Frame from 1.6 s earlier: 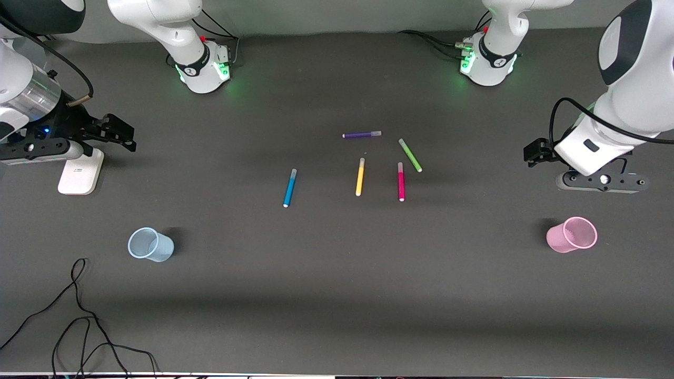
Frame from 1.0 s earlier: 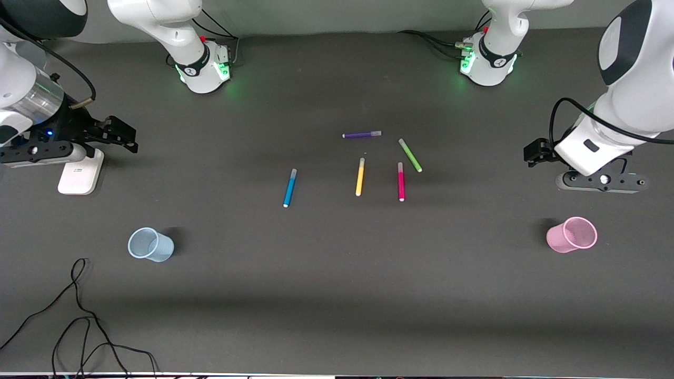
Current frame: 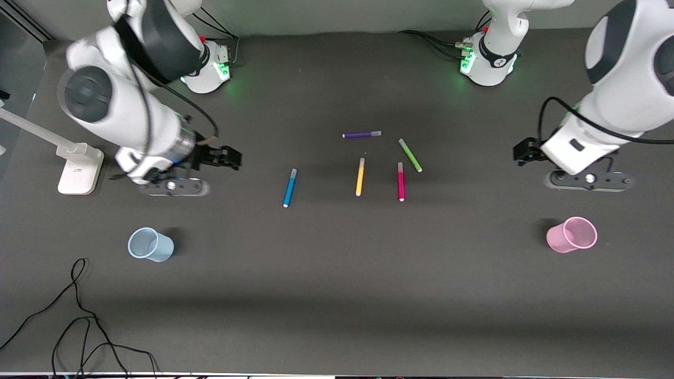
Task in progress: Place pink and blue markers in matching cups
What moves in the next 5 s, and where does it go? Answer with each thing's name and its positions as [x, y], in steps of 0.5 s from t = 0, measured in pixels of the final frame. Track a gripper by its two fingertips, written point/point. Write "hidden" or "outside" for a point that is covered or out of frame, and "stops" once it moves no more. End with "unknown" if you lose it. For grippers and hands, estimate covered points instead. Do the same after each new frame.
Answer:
blue marker: [291, 187] [291, 187] [291, 187] [291, 187] [291, 187] [291, 187] [289, 189] [260, 198] [204, 214] hidden [119, 262]
robot's left gripper: [521, 163]/[564, 164] [462, 185]/[500, 187] [418, 198]/[449, 199] [395, 197]/[423, 197] [391, 193]/[417, 193] [392, 190]/[410, 190] [400, 188]/[405, 188] [401, 190]/[406, 190] [446, 187]/[452, 187] [538, 204]/[545, 206] [582, 217]/[588, 220]
robot's right gripper: [200, 166]/[236, 166] [243, 178]/[276, 180] [263, 196]/[291, 199] [272, 200]/[297, 205] [275, 200]/[295, 204] [282, 201]/[290, 203] [285, 202]/[290, 203] [262, 210]/[268, 210] [192, 228]/[199, 228] [134, 251]/[143, 249] [118, 273]/[126, 271]

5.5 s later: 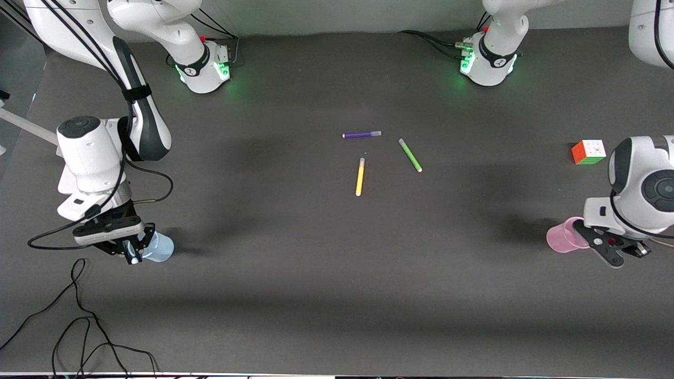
blue marker: [130, 252] [134, 245] [139, 240] [148, 244] stops
pink marker: hidden hidden hidden [610, 225] [596, 227] [581, 232] stops
robot's left gripper: [608, 239]/[613, 243] [607, 242]/[611, 247] [596, 225]/[599, 230] [590, 226]/[593, 231] [580, 229]/[582, 234] [575, 224]/[584, 240] [585, 216]/[604, 245] [600, 199]/[636, 228] [576, 186]/[621, 208] [546, 181]/[590, 186] [545, 172]/[588, 176]
robot's right gripper: [131, 262]/[139, 261] [130, 251]/[137, 249] [134, 247]/[141, 246] [126, 249]/[150, 244] [114, 250]/[150, 243] [112, 241]/[148, 234] [99, 224]/[137, 217] [97, 187]/[136, 182] [87, 149]/[126, 145] [93, 148]/[130, 144] [92, 148]/[131, 145]

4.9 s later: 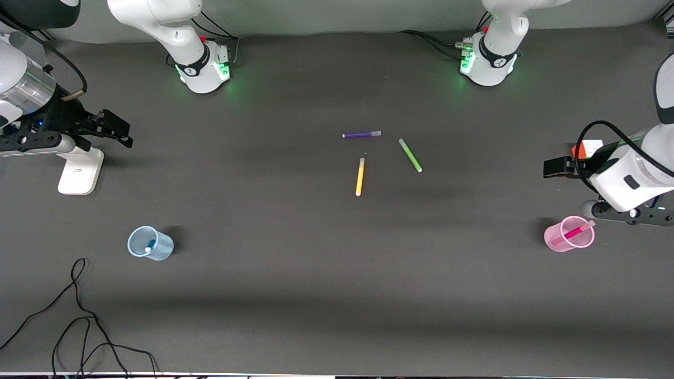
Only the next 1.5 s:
robot's left gripper: [547, 173]/[590, 178] [541, 174]/[584, 178] [553, 161]/[598, 163] [566, 164]/[610, 164]

